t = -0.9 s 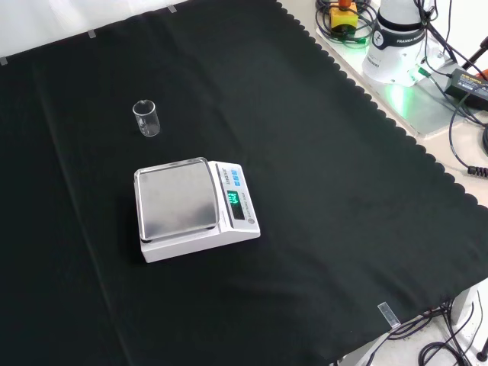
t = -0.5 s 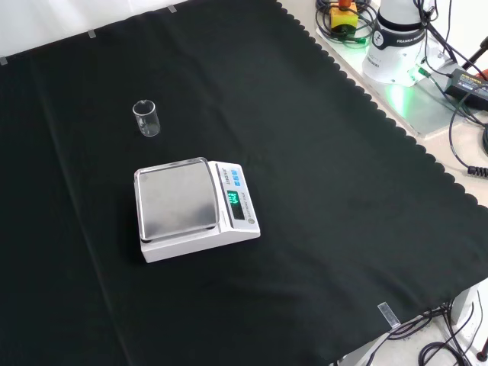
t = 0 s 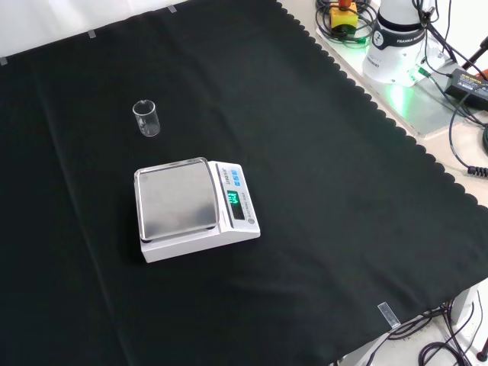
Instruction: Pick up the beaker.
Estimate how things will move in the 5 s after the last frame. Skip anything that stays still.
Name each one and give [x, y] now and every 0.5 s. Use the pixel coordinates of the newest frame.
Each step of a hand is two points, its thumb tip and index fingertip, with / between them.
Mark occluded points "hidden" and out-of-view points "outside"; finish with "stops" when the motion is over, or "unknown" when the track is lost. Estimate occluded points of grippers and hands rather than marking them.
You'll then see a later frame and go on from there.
white five-fingered robot hand: outside outside outside outside [162, 62]/[108, 46] [149, 79]/[100, 66] [152, 92]/[104, 78] [148, 101]/[102, 85] [143, 109]/[100, 93] [149, 116]/[108, 100] [151, 122]/[111, 108]

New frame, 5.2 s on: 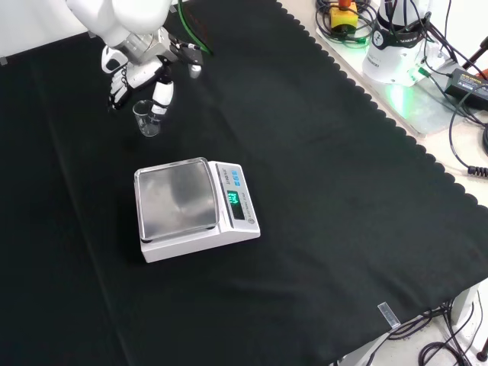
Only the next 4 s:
clear glass beaker: [146, 118] [146, 118] [146, 118] [146, 118] [145, 118] [147, 116] [147, 115] [146, 110] [145, 104]
white five-fingered robot hand: [151, 124]/[111, 111] [153, 127]/[115, 113] [153, 128]/[116, 116] [152, 129]/[118, 118] [151, 128]/[125, 122] [153, 127]/[129, 122] [153, 126]/[129, 120] [153, 122]/[128, 115] [152, 116]/[126, 109]

